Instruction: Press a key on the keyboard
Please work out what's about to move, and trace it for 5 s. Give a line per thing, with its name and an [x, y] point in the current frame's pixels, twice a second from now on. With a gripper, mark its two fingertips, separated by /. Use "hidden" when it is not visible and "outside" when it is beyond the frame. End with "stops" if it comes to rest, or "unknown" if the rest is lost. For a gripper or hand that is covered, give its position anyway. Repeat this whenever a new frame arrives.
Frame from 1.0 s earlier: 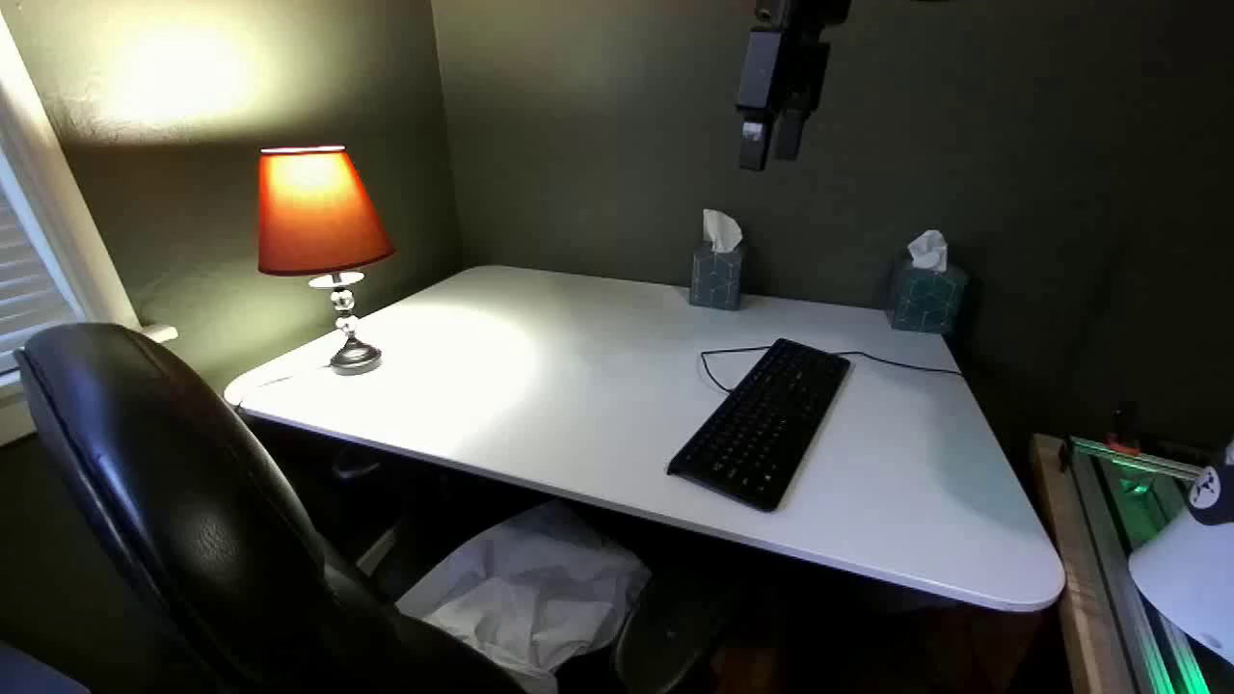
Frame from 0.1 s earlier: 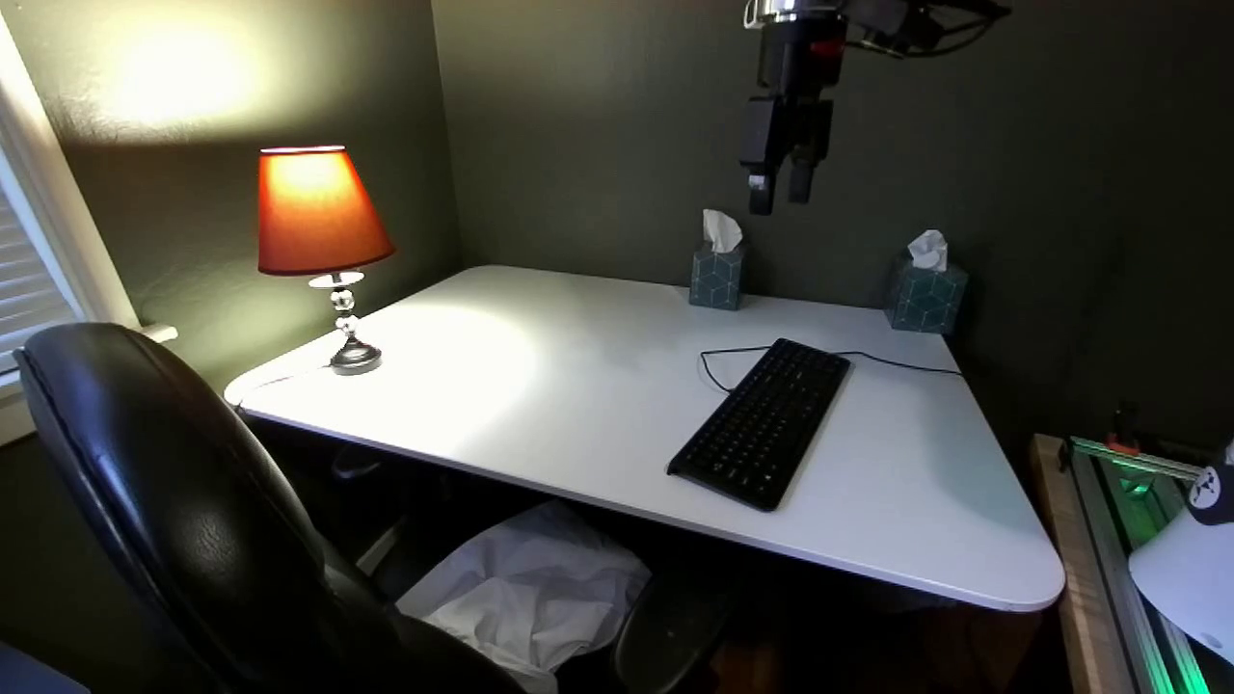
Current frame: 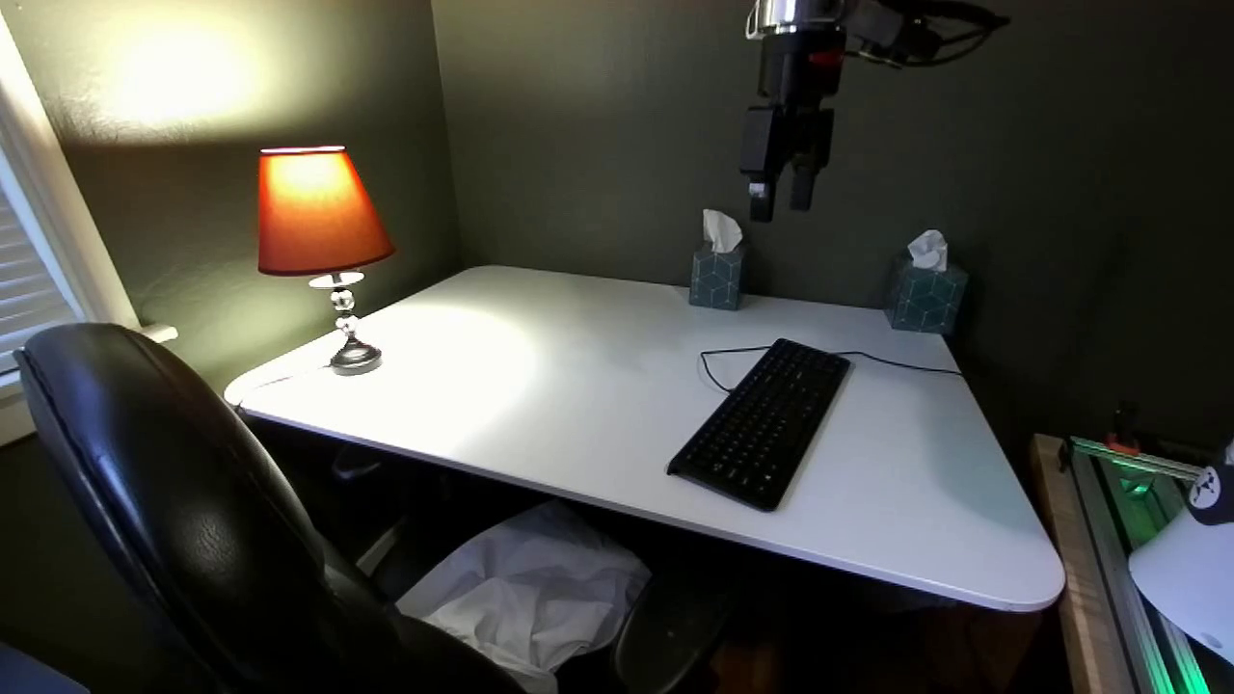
gripper: [798, 212]/[763, 223] [809, 282]/[761, 285] [822, 316]/[767, 310] [843, 336]/[783, 329] [848, 346]/[787, 339] [838, 356]/[788, 351] [824, 379]/[809, 378] [816, 386]/[816, 386] [816, 393]/[816, 393] stops

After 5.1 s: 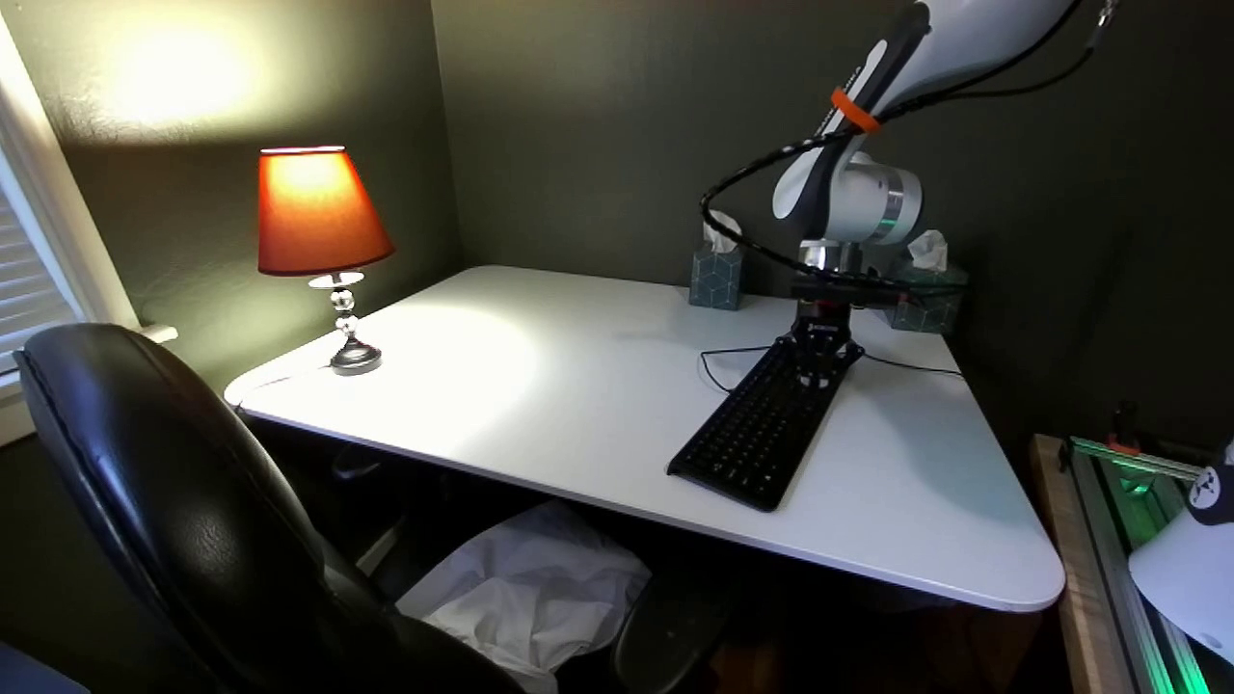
gripper: [812, 402]/[811, 402] [812, 404]/[811, 404] [811, 404]/[811, 404] [811, 404]/[811, 404] [811, 404]/[811, 404] [807, 401]/[807, 401] [804, 391]/[803, 391] [815, 379]/[796, 377] [838, 362]/[787, 358] [850, 348]/[794, 350] [854, 323]/[800, 332]

